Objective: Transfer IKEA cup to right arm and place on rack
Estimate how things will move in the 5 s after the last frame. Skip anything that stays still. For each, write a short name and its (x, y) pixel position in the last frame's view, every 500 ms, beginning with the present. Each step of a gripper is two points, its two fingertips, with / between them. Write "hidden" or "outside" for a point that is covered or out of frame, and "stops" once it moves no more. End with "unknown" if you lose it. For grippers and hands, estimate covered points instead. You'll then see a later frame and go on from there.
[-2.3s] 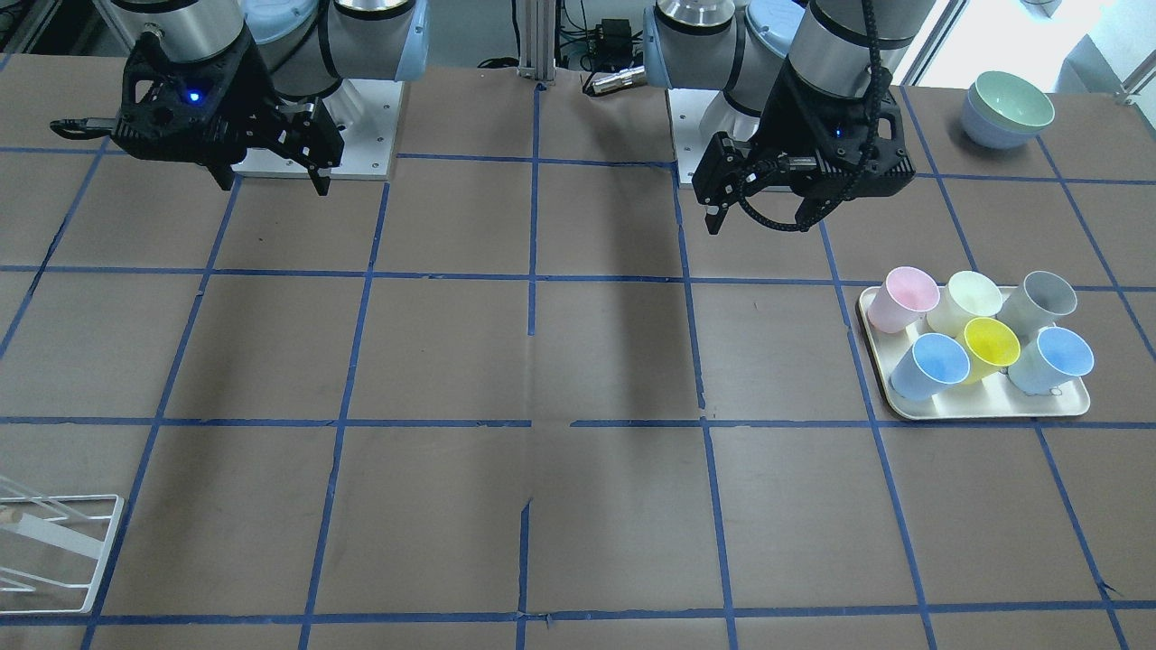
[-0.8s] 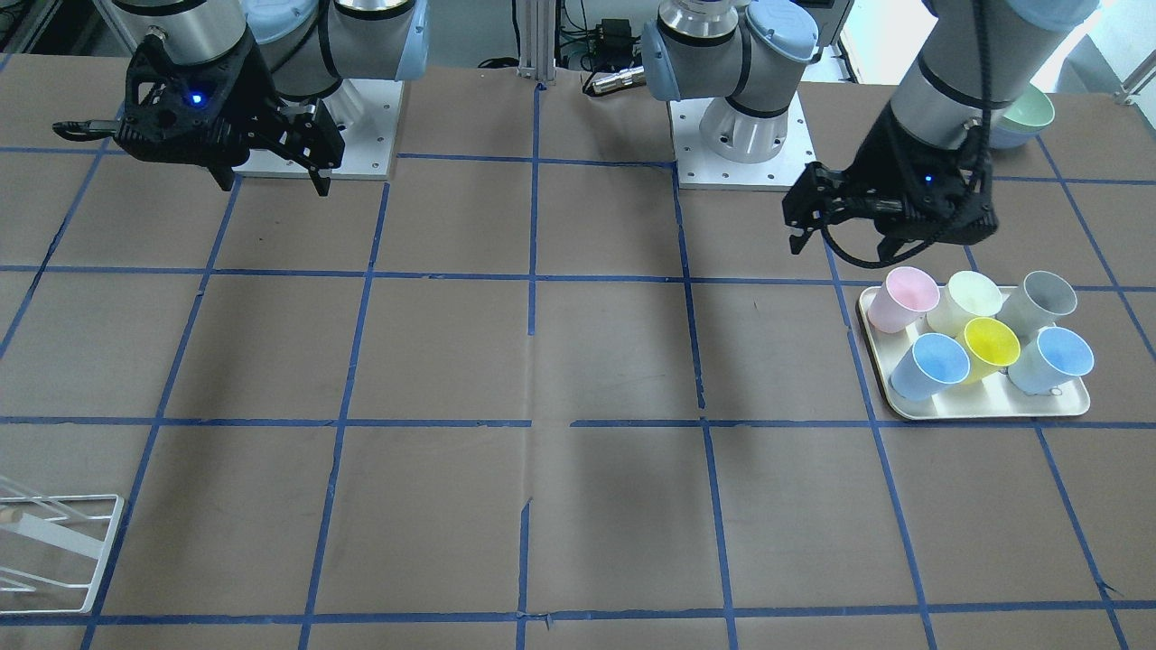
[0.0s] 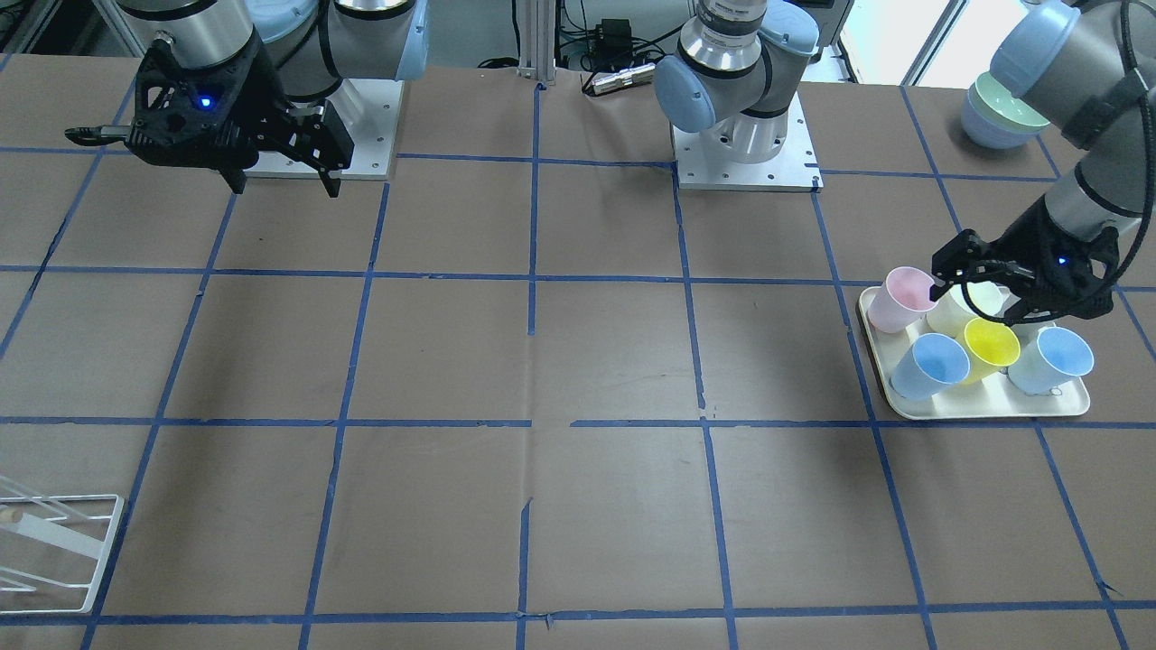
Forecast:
yellow plastic cup: (986, 348) (986, 348) (986, 348) (986, 348) (986, 348) (987, 344) (990, 325) (993, 306) (981, 282) (859, 229) (771, 186)
robot's left gripper: (1002, 319)/(933, 297) (1060, 349)/(994, 314) (1058, 367)/(999, 326) (1042, 373)/(989, 335) (1029, 376)/(984, 342) (1007, 367)/(993, 357) (1017, 362)/(1015, 360) (1071, 354)/(1069, 352) (1015, 297)/(1013, 296) (888, 245)/(886, 244) (761, 204)/(760, 202)
robot's right gripper: (334, 192)/(249, 189) (370, 189)/(289, 193) (426, 158)/(352, 177) (486, 112)/(423, 152) (523, 59)/(475, 122) (520, 57)/(487, 125) (525, 56)/(498, 124) (527, 24)/(523, 106) (528, 42)/(530, 117) (529, 63)/(531, 131) (527, 71)/(530, 139)

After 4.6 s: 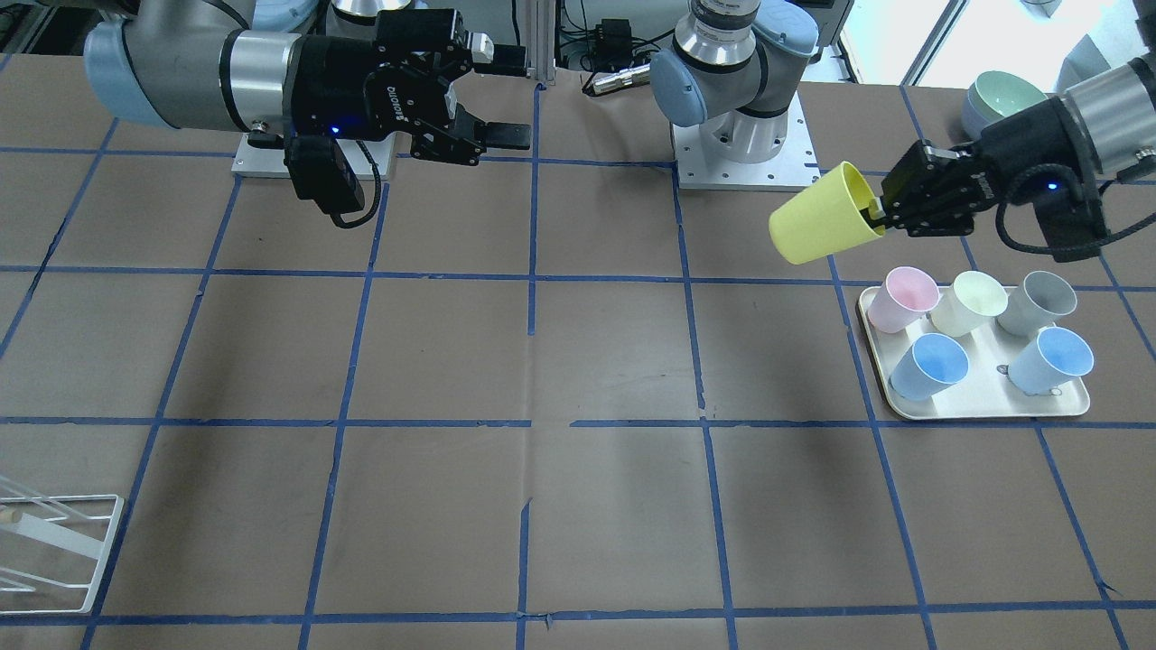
yellow plastic cup: (824, 213) (749, 175) (676, 139) (646, 124) (617, 110) (602, 104) (603, 106) (600, 109) (604, 110) (610, 110) (549, 142)
robot's left gripper: (846, 231)/(844, 230) (739, 197)/(739, 195) (679, 163)/(679, 160) (624, 139)/(623, 136) (617, 135)/(617, 132) (614, 135)/(614, 132) (611, 137)/(611, 134) (611, 139)/(610, 136) (611, 141)/(611, 139) (611, 143)/(611, 140) (622, 165)/(621, 112)
robot's right gripper: (528, 68)/(531, 136) (526, 72)/(529, 140) (519, 83)/(528, 149) (517, 82)/(529, 148) (518, 103)/(529, 163) (534, 109)/(542, 165) (558, 90)/(562, 147) (560, 85)/(563, 142) (566, 95)/(568, 142) (568, 102)/(569, 137) (518, 126)/(527, 159)

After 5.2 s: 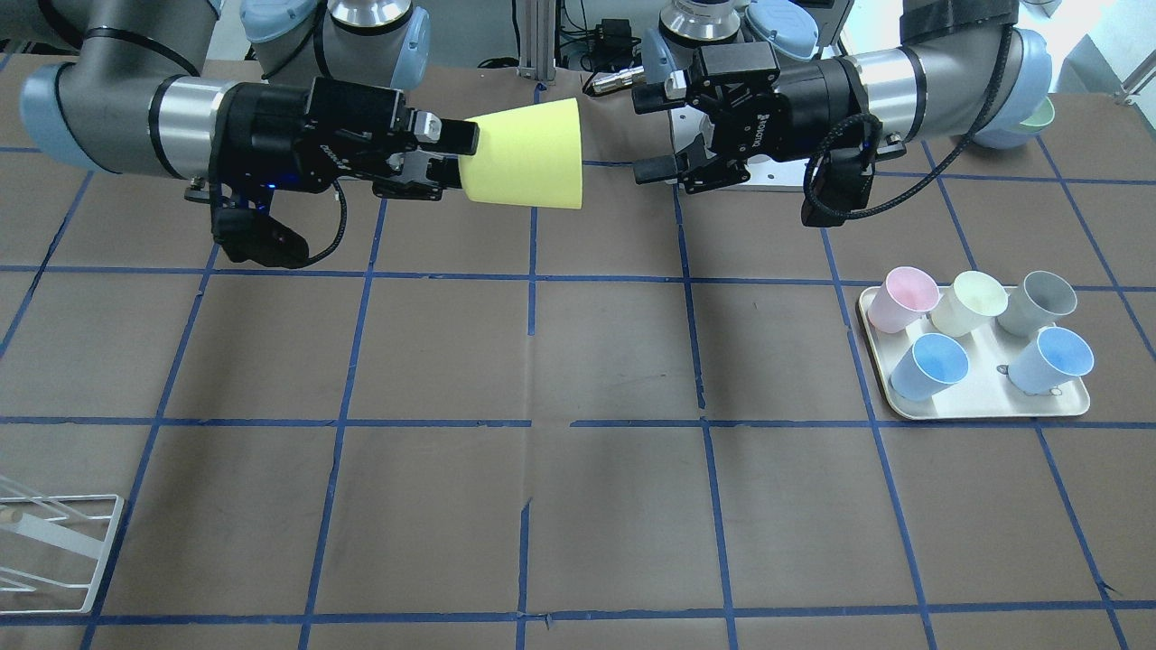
yellow plastic cup: (524, 155) (440, 203) (335, 232) (227, 258) (129, 291) (53, 339) (17, 386) (1, 433) (6, 448) (13, 462) (20, 471)
robot's left gripper: (630, 169)/(629, 106) (666, 204)/(634, 157) (727, 229)/(661, 208) (814, 211)/(734, 208) (841, 229)/(756, 232) stops
robot's right gripper: (475, 144)/(490, 176) (373, 207)/(383, 232) (328, 234)/(301, 242) (236, 237)/(187, 240) (130, 273)/(69, 279) (46, 313)/outside outside outside outside (2, 445)/outside (19, 459)/outside

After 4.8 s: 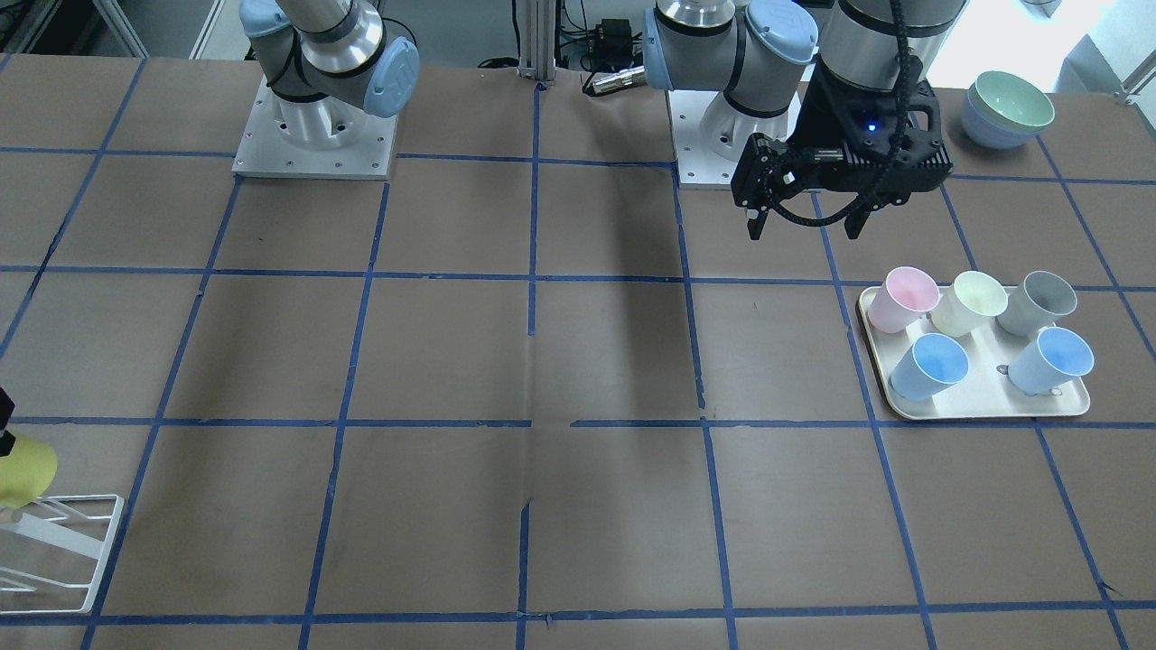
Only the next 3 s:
robot's right gripper: (12, 454)/outside (23, 462)/outside (21, 449)/outside (44, 346)/outside (213, 267)/(122, 264) (311, 221)/(223, 216) (315, 186)/(228, 181)

